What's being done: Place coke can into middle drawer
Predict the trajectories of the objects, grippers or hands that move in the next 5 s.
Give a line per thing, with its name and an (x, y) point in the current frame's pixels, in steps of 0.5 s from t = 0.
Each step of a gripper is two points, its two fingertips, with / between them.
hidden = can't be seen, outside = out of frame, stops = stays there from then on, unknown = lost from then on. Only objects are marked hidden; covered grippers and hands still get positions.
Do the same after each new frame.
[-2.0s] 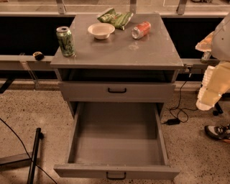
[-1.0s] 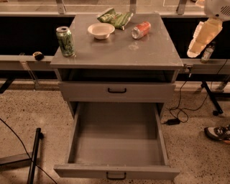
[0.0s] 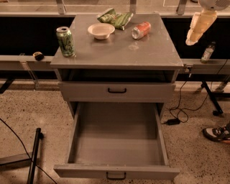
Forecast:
robot gripper: (189, 43)/(190, 0) (189, 39)/(188, 0) (188, 37)/(184, 0) (182, 38)/(171, 0) (173, 38)/(152, 1) (173, 35)/(149, 0) (170, 33)/(136, 5) (165, 34)/(134, 11) (159, 36)/(131, 17) (154, 37)/(129, 23) (149, 40)/(128, 29)

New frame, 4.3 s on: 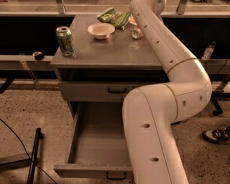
red coke can: (141, 30) (141, 30) (140, 30) (139, 29) (147, 29) (155, 32) (156, 43) (155, 59) (151, 64) (146, 74) (144, 89)
robot gripper: (156, 37)/(130, 21) (151, 39)/(129, 27) (147, 39)/(128, 30) (143, 39)/(127, 30) (149, 39)/(137, 28) (157, 43)/(148, 28) (158, 55)/(152, 37) (158, 72)/(153, 55) (154, 78)/(149, 61) (152, 87)/(146, 73) (151, 100)/(145, 91)

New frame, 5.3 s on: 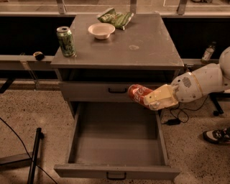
red coke can: (143, 97) (132, 104) (120, 117) (120, 118) (121, 119) (123, 128) (124, 138) (125, 145) stops
robot gripper: (151, 107)/(145, 100) (138, 113)/(131, 108) (126, 123)/(118, 122) (126, 122)/(116, 124) (127, 123)/(117, 125) (129, 133)/(120, 136) (131, 144)/(121, 148) (132, 151)/(123, 155) stops

